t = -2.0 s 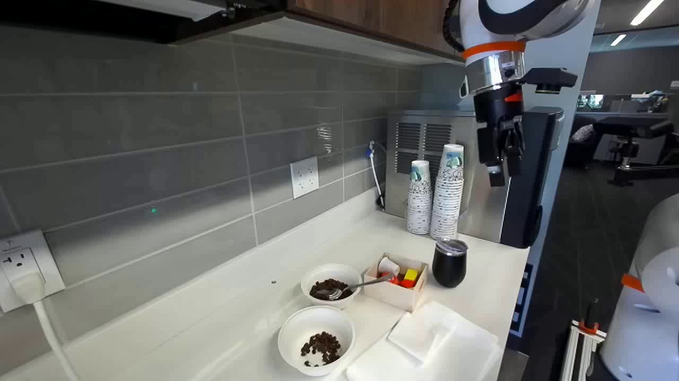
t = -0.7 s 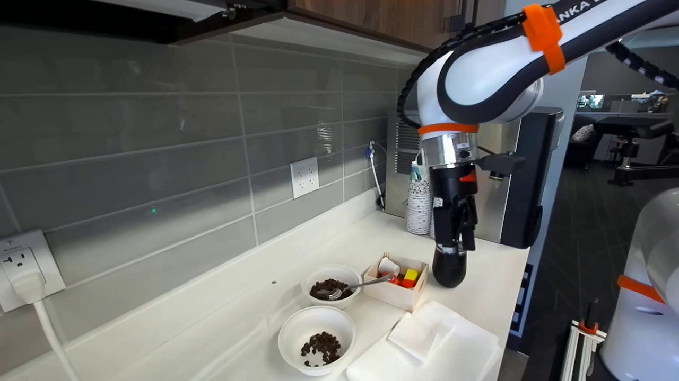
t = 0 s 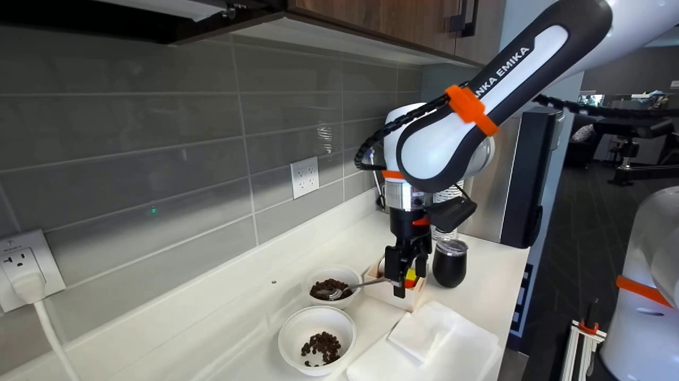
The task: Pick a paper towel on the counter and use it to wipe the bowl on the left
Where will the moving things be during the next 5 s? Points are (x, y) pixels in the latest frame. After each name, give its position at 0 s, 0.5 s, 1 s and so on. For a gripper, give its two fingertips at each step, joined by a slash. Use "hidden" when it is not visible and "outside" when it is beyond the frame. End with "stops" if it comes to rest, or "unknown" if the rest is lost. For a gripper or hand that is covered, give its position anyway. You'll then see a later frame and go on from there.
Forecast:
gripper: (420, 276)/(402, 295) (417, 295)/(398, 315) (423, 317)/(402, 337) (418, 333)/(405, 345) (409, 334)/(406, 336) (418, 328)/(415, 331) (428, 316)/(416, 336) (434, 313)/(417, 341) (439, 326)/(425, 351) (434, 348)/(429, 357) (428, 351)/(428, 352)

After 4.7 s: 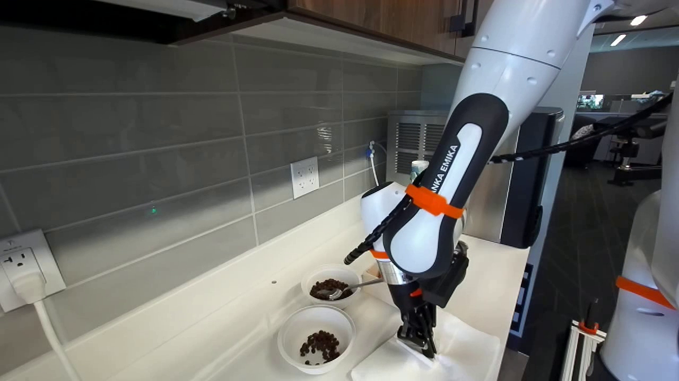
small folded paper towel: (425, 345) (422, 339) (427, 327) (429, 326) (428, 347) (425, 354) (422, 356) (420, 352) (418, 345) (417, 338) (402, 326)
large white paper towel: (430, 360) (425, 358) (434, 347) (441, 344) (443, 358) (440, 360) stops
gripper: (431, 352)/(429, 354) (427, 344)/(426, 345) (442, 325)/(441, 326) (445, 310)/(439, 321) (444, 306)/(431, 335) (430, 328)/(416, 360) (425, 349)/(418, 366) (417, 350)/(416, 353) (417, 348)/(416, 349) (417, 342)/(416, 343) (399, 320)/(399, 321)

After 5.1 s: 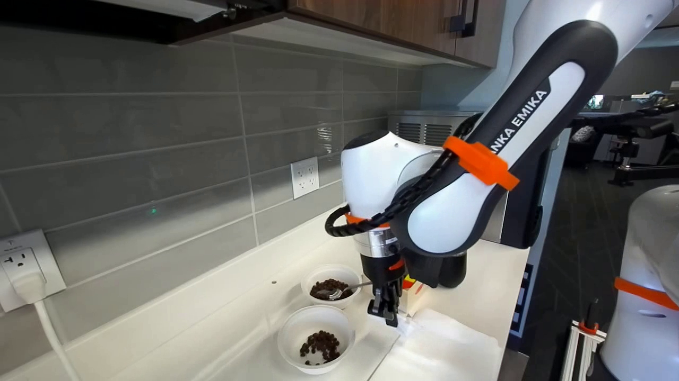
small folded paper towel: (396, 322) (357, 331) (341, 340) (333, 349) (340, 368) (338, 367) (333, 364) (325, 350) (327, 334) (332, 330) (340, 338)
white bowl with dark bits: (316, 340) (316, 340) (316, 340) (319, 340) (332, 344) (332, 341) (332, 338) (332, 329) (333, 327) (334, 327) (340, 329)
gripper: (393, 321)/(392, 322) (356, 331)/(355, 333) (340, 341)/(340, 342) (329, 350)/(329, 351) (340, 374)/(340, 375) (340, 371)/(340, 372) (333, 372)/(332, 373) (324, 354)/(324, 355) (325, 337)/(324, 338) (330, 329)/(330, 329) (339, 344)/(338, 345)

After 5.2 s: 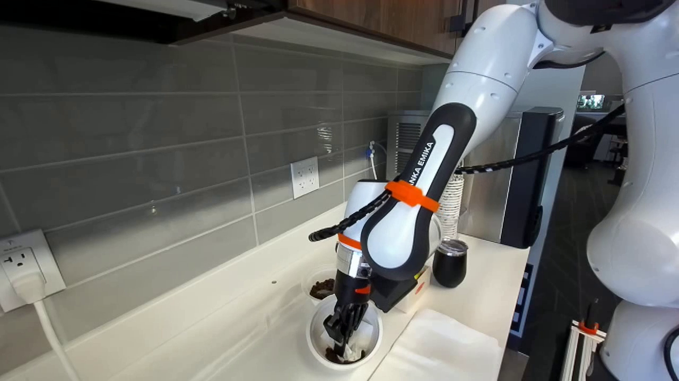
small folded paper towel: (343, 345) (334, 345) (323, 340) (332, 330) (346, 322) (353, 332) (359, 352) (354, 356) (346, 350) (339, 344) (338, 332)
white bowl with dark bits: (345, 331) (339, 337) (334, 337) (334, 337) (337, 336) (345, 338) (359, 346) (360, 347) (355, 344) (350, 341) (342, 337)
gripper: (340, 352)/(340, 353) (332, 354)/(331, 355) (320, 344)/(320, 345) (333, 335)/(332, 336) (350, 316)/(349, 317) (359, 331)/(358, 332) (361, 354)/(361, 354) (355, 363)/(355, 364) (345, 364)/(345, 365) (332, 346)/(331, 347) (333, 324)/(333, 325)

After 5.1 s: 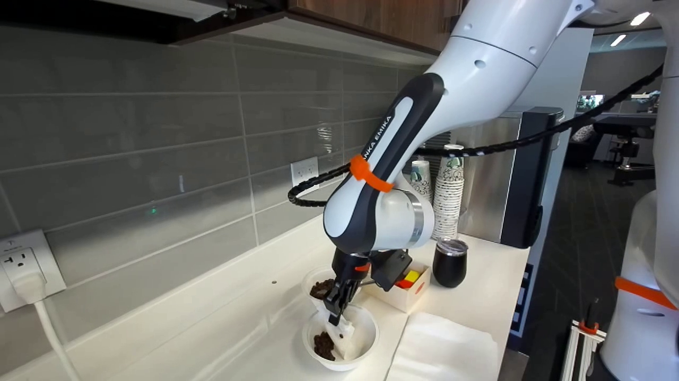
small folded paper towel: (338, 330) (348, 328) (354, 342) (351, 343) (347, 344) (348, 341) (361, 334) (377, 341) (381, 352) (373, 360) (354, 355)
large white paper towel: (442, 357) (442, 357) (442, 357) (442, 357) (442, 357) (442, 357) (442, 357) (456, 358) (468, 360) stops
white bowl with dark bits: (341, 337) (346, 336) (354, 342) (356, 343) (357, 343) (358, 344) (361, 343) (377, 349) (387, 353) (386, 353) (367, 350)
gripper: (334, 322)/(334, 323) (351, 319)/(350, 320) (355, 335)/(354, 336) (359, 352)/(358, 352) (348, 353)/(347, 354) (343, 334)/(342, 335) (358, 325)/(358, 325) (376, 332)/(376, 333) (382, 351)/(382, 352) (370, 357)/(369, 358) (350, 353)/(349, 354)

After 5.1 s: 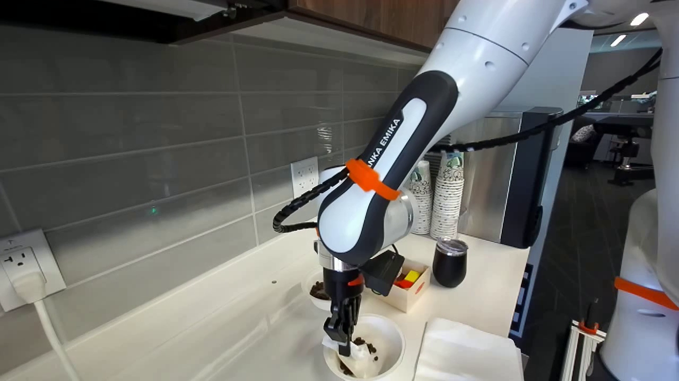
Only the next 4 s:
small folded paper towel: (351, 355) (332, 346) (313, 337) (301, 327) (303, 352) hidden hidden hidden hidden
white bowl with dark bits: (364, 349) (346, 344) (328, 339) stops
gripper: (347, 352)/(346, 353) (322, 338)/(322, 338) (305, 325)/(304, 326) (296, 320)/(295, 320) (301, 348)/(300, 349) outside outside outside outside

